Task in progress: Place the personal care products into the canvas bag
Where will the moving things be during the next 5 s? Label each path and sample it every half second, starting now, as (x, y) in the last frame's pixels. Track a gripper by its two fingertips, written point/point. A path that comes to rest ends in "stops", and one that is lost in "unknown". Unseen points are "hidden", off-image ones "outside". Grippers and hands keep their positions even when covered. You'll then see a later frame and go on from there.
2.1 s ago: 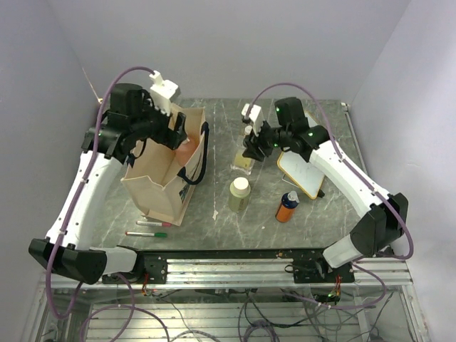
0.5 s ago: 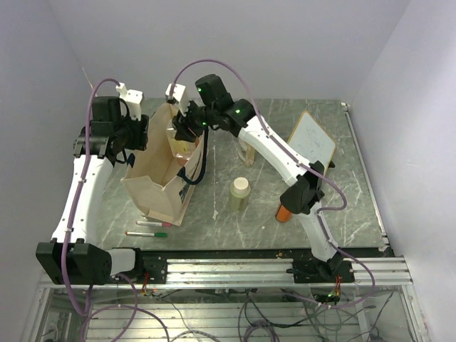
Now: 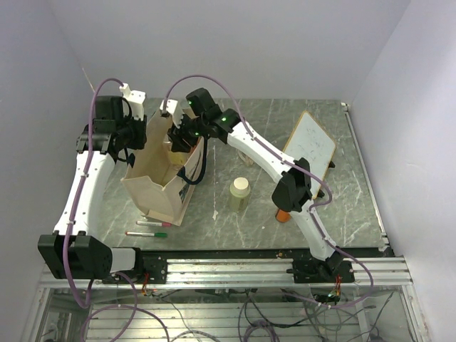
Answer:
robot's left gripper: (140, 138)/(146, 139) (144, 139)/(144, 139) (145, 140)/(145, 140) (144, 139)/(144, 139) (145, 142)/(145, 142) (145, 143)/(145, 143) (146, 143)/(146, 143) (146, 143)/(146, 143) (146, 142)/(146, 142) (145, 138)/(147, 138) (140, 114)/(162, 123)
robot's right gripper: (173, 149)/(176, 139) (174, 151)/(178, 141) (175, 151)/(178, 142) (176, 153)/(180, 144) (175, 151)/(180, 142) (176, 151)/(180, 142) (176, 152)/(181, 139) (174, 152)/(180, 137) (170, 130)/(178, 113) (189, 118)/(199, 98) (252, 132)/(265, 114)

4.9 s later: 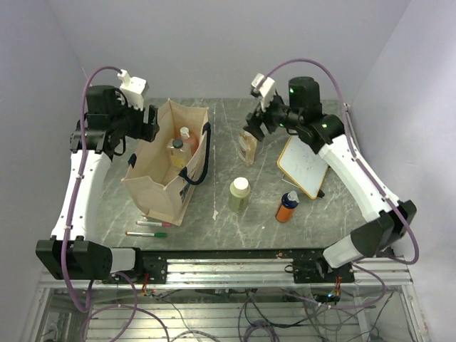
amber bottle with white cap: (247, 146) (247, 146) (247, 146) (247, 146) (247, 146) (247, 146) (247, 146) (247, 146) (247, 146) (246, 147) (243, 155)
robot's left gripper: (137, 120)/(159, 128) (198, 104)/(216, 122) (236, 118)/(250, 137) (243, 127)/(255, 145) (245, 129)/(258, 146) (246, 129)/(259, 145) (246, 130)/(256, 143) (247, 130)/(255, 141) (249, 131)/(253, 136) (248, 132)/(253, 137) (245, 141)/(250, 146)
robot's right gripper: (244, 127)/(257, 108) (286, 135)/(304, 119) (300, 136)/(319, 123) (302, 137)/(320, 124) (302, 138)/(320, 125) (302, 139)/(319, 126) stops

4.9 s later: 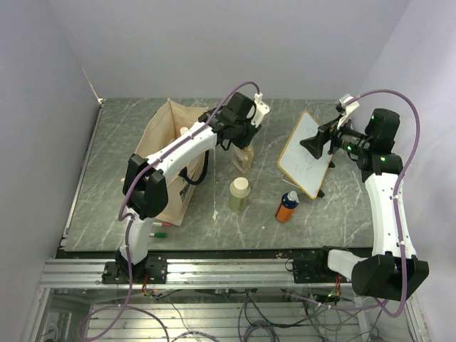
robot's left gripper: (245, 140)/(250, 145) (242, 145)/(247, 150) (240, 134)/(255, 148) (241, 129)/(250, 148) (246, 140)/(247, 159) (245, 148)/(243, 163) (244, 149)/(244, 163) (247, 148)/(247, 165) (249, 150)/(248, 164) stops

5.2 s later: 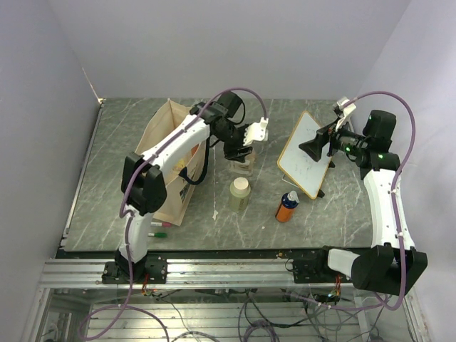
amber bottle with white cap: (242, 160) (237, 142) (202, 133) (165, 140) (158, 150) (167, 158) (173, 164) (173, 166) stops
robot's left gripper: (248, 150)/(246, 163) (241, 128)/(239, 146) (200, 113)/(203, 134) (155, 119)/(161, 135) (158, 134)/(160, 150) (172, 143)/(171, 158) (177, 152)/(175, 165) (182, 157)/(177, 169) stops

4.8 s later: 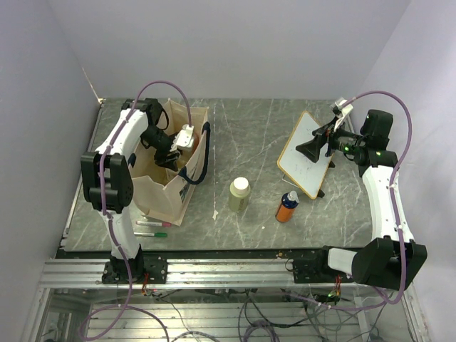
olive green bottle with white cap: (239, 194) (239, 194) (239, 194) (239, 194) (239, 194) (239, 194) (239, 194) (238, 192) (236, 188) (215, 170) (188, 149)
robot's left gripper: (184, 159)/(179, 171) (183, 151)/(177, 170) (175, 130)/(175, 154) (190, 107)/(201, 131) (236, 164)/(234, 189) (243, 175)/(237, 197) (247, 180)/(241, 196) (245, 184)/(240, 196) (241, 175)/(238, 187) (234, 145)/(235, 160) (201, 100)/(211, 115)
robot's right gripper: (297, 147)/(312, 133) (297, 147)/(313, 133) (296, 150)/(311, 134) (286, 171)/(298, 151) (290, 165)/(306, 147) (291, 165)/(306, 148) (290, 168)/(305, 151) stops

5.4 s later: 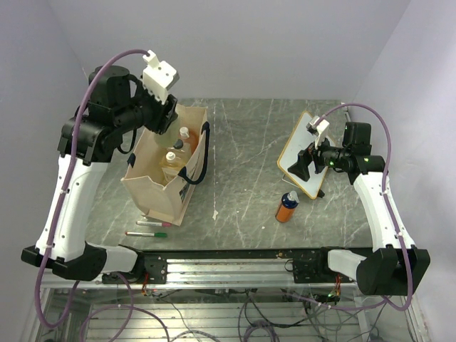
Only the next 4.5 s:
olive green bottle with white cap: (167, 131) (161, 151) (160, 167) (163, 172) (163, 178) (163, 181) (162, 183) stops
robot's left gripper: (164, 103)/(177, 114) (152, 128)/(165, 137) (156, 146)/(168, 154) (161, 157)/(172, 164) (166, 161)/(176, 168) (168, 159)/(178, 166) (171, 165)/(180, 172) (168, 163)/(181, 174) (160, 136)/(179, 152) (158, 132)/(178, 148)
robot's right gripper: (288, 169)/(303, 152) (287, 169)/(301, 153) (287, 168)/(301, 152) (287, 168)/(301, 151) (287, 168)/(302, 152) (287, 168)/(302, 152) (287, 168)/(301, 152) (292, 177)/(305, 159) (289, 201)/(296, 181) (289, 203)/(293, 191)

